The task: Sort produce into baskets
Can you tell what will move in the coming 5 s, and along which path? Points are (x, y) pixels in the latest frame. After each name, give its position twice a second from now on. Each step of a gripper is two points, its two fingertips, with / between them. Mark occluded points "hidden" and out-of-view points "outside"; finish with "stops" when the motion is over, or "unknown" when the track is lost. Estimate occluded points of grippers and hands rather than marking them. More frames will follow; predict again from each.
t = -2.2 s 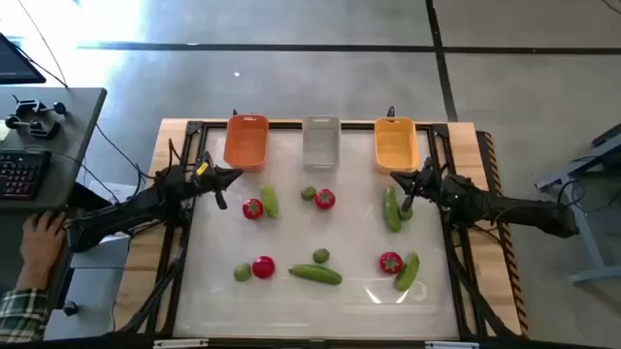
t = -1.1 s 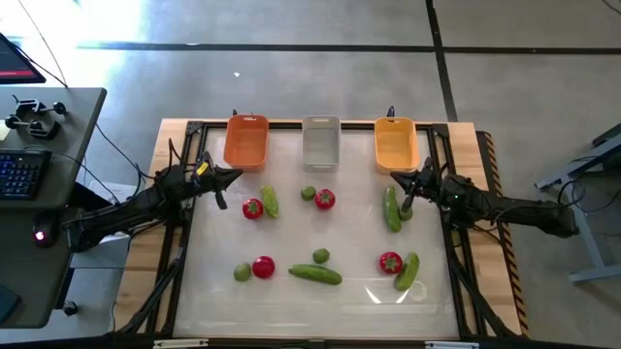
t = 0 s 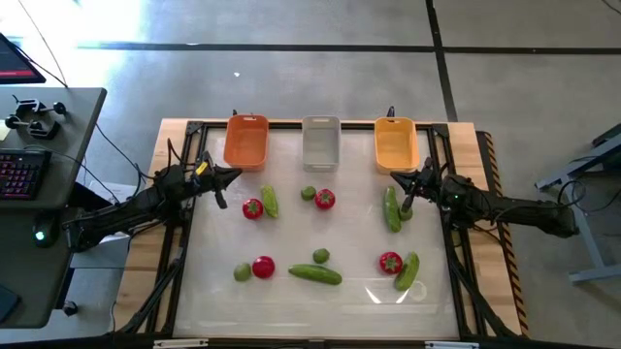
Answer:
robot's left gripper: (243, 170)/(243, 170) (242, 169)/(242, 169) (245, 177)/(245, 177) (263, 170)/(263, 170) (286, 204)/(286, 204) (292, 240)/(292, 240) (303, 260)/(302, 261) (304, 264)/(301, 271) (307, 260)/(303, 276) (306, 264)/(302, 279) (302, 263)/(298, 278)

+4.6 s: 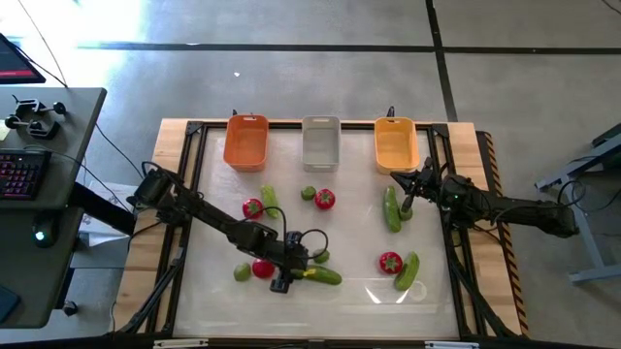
long green cucumber: (315, 274) (316, 275) (316, 276) (317, 279) (324, 233) (321, 189) (315, 149) (320, 132) (323, 129) (321, 131) (322, 135)
robot's left gripper: (304, 263)/(300, 278) (301, 265)/(296, 279) (300, 268)/(296, 277) (299, 271)/(296, 279) (306, 238)/(306, 246) (300, 161)/(303, 168) (297, 143)/(297, 150) (301, 137)/(305, 142) (310, 138)/(315, 140) (310, 144)/(315, 145) (310, 147)/(315, 149)

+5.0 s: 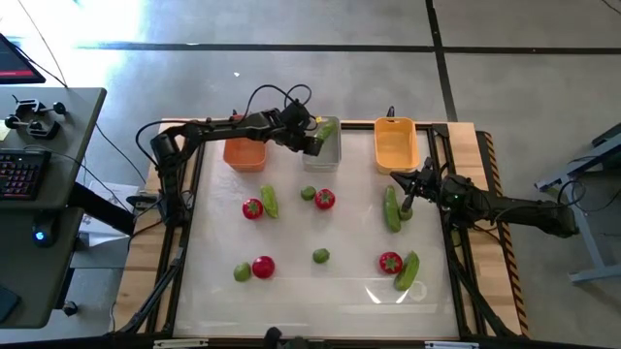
long green cucumber: (322, 135) (320, 137) (321, 147) stops
robot's left gripper: (310, 147)/(315, 149) (308, 148)/(314, 150) (309, 146)/(317, 151) (309, 137)/(312, 143) (304, 151)/(304, 151) (302, 152)/(302, 153) (297, 165)/(297, 165) (293, 171)/(293, 171) (293, 164)/(293, 164) (290, 173)/(290, 173) (279, 187)/(279, 187)
robot's right gripper: (391, 173)/(391, 173) (391, 173)/(391, 173) (391, 173)/(391, 173) (391, 173)/(391, 173) (391, 173)/(391, 173) (391, 173)/(391, 173) (391, 172)/(391, 172) (391, 170)/(391, 170) (385, 166)/(385, 165) (358, 157)/(358, 156) (351, 159)/(352, 158)

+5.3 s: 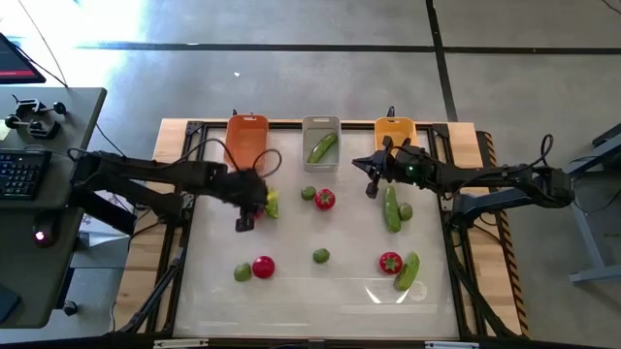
red tomato: (252, 208) (252, 208) (253, 208) (253, 208) (253, 202) (250, 181) (242, 136) (240, 128) stops
robot's left gripper: (265, 205)/(265, 209) (251, 198)/(256, 215) (251, 195)/(254, 213) (251, 197)/(254, 214) (247, 198)/(250, 212) (249, 168)/(255, 181) (240, 124)/(250, 132) stops

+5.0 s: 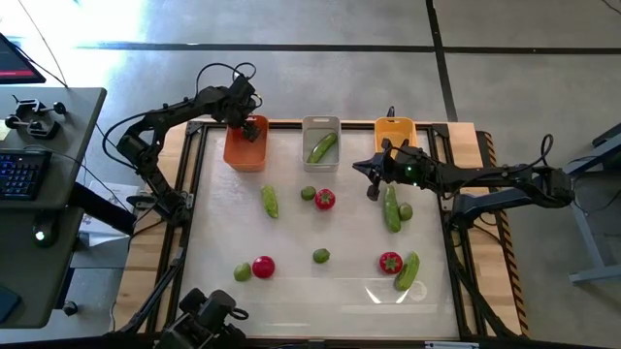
robot's left gripper: (238, 123)/(249, 132) (245, 112)/(256, 121) (255, 109)/(267, 120) (250, 117)/(261, 128) (247, 115)/(258, 127) (247, 115)/(258, 127) (247, 115)/(258, 127) (247, 115)/(258, 127) (247, 115)/(258, 127) (247, 115)/(258, 127) (253, 122)/(262, 135)
robot's right gripper: (352, 166)/(353, 165) (354, 162)/(354, 161) (336, 146)/(336, 145) (329, 138)/(329, 138) (329, 144)/(329, 144) (323, 136)/(323, 136) (312, 146)/(312, 146) (314, 147)/(314, 147) (321, 152)/(321, 152) (317, 146)/(317, 146) (325, 142)/(325, 142)

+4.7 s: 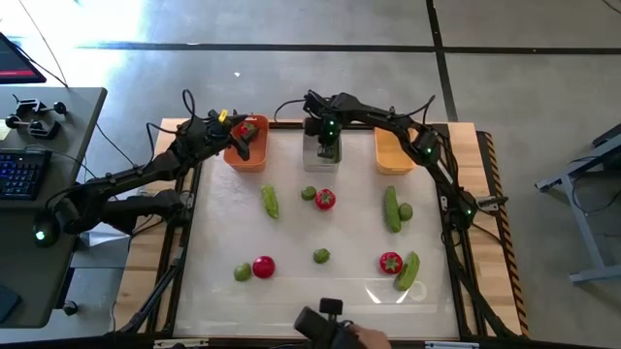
robot's left gripper: (247, 116)/(258, 128) (253, 125)/(262, 138) (266, 140)/(269, 148) (267, 147)/(268, 148) (269, 153)/(269, 153) (270, 154)/(270, 154) stops
robot's right gripper: (323, 144)/(323, 144) (321, 137)/(321, 137) (309, 164)/(309, 164) (320, 187)/(320, 187) (322, 216)/(322, 215) (304, 201)/(310, 189) (303, 197)/(312, 182) (306, 197)/(311, 187) (302, 183)/(305, 174) (359, 151)/(365, 143) (389, 136)/(396, 131)

